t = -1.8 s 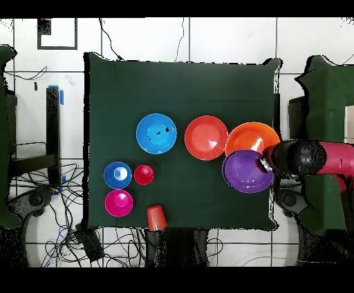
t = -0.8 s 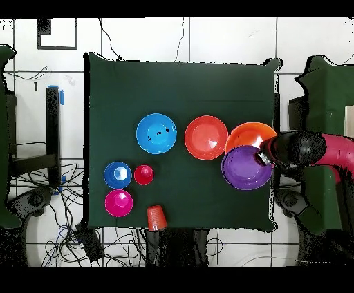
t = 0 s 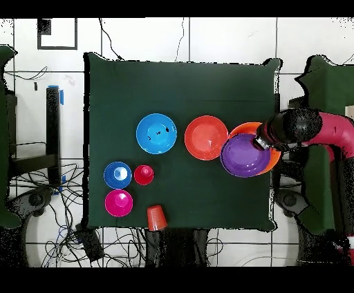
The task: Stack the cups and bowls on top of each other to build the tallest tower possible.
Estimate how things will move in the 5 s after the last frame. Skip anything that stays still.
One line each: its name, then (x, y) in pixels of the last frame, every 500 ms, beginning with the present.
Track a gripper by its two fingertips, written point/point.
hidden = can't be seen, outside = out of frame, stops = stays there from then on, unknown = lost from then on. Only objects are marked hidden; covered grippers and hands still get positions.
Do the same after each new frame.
purple bowl: (246, 155) (246, 146) (246, 146) (247, 147) (251, 146) stops
gripper: (256, 140)/(256, 140) (259, 133)/(259, 133) (260, 133)/(260, 133) (259, 136)/(260, 134) (258, 139)/(265, 132) (263, 140)/(270, 133) (264, 145)/(272, 137) (270, 148)/(277, 140) (276, 150)/(284, 142) (275, 159)/(283, 151) (273, 172)/(280, 163)

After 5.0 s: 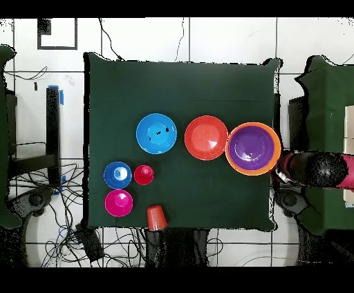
gripper: (273, 172)/(280, 163) (267, 177)/(267, 177) (256, 189)/(256, 189) (249, 198)/(249, 198) (233, 202)/(233, 202) (208, 209)/(208, 209) (191, 217)/(191, 217) (186, 235)/(186, 235) (200, 240)/(200, 240) (201, 232)/(201, 232) (199, 223)/(199, 223)

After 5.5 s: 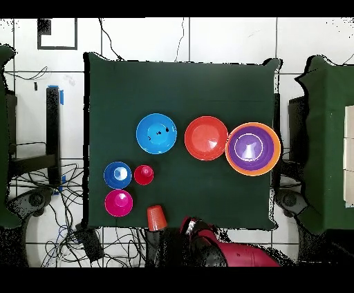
gripper: (199, 218)/(199, 218) (212, 200)/(212, 200) (205, 181)/(205, 181) (179, 177)/(179, 177) (172, 172)/(172, 172) (202, 169)/(202, 169) (224, 167)/(224, 167) (226, 150)/(226, 150) (215, 143)/(215, 143) (208, 142)/(208, 142) (195, 138)/(195, 138)

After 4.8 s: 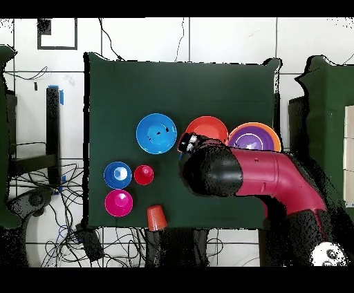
gripper: (203, 141)/(203, 141) (184, 138)/(184, 138) (172, 137)/(172, 137) (179, 141)/(179, 141) (187, 150)/(199, 155) (191, 154)/(203, 159) (181, 152)/(193, 157) (172, 148)/(182, 154) (166, 152)/(176, 158) (162, 153)/(172, 159) (156, 154)/(166, 160)

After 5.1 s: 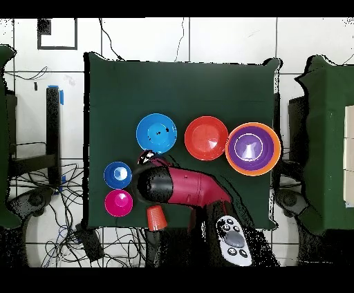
gripper: (155, 154)/(165, 160) (155, 150)/(165, 156) (152, 156)/(162, 161) (150, 165)/(159, 170) (156, 171)/(165, 176) (164, 169)/(173, 175) (165, 171)/(174, 176) (165, 171)/(174, 175) (166, 168)/(175, 173) (165, 161)/(174, 166) (163, 159)/(172, 165)

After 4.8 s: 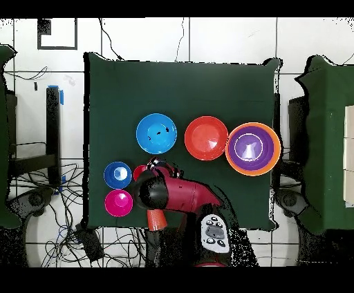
gripper: (162, 159)/(171, 165) (158, 156)/(167, 162) (152, 156)/(162, 161) (151, 156)/(161, 162) (147, 157)/(157, 163) (146, 158)/(156, 163) (152, 160)/(160, 165) (155, 160)/(164, 165) (152, 156)/(161, 161) (145, 162)/(154, 167) (133, 173)/(142, 178)

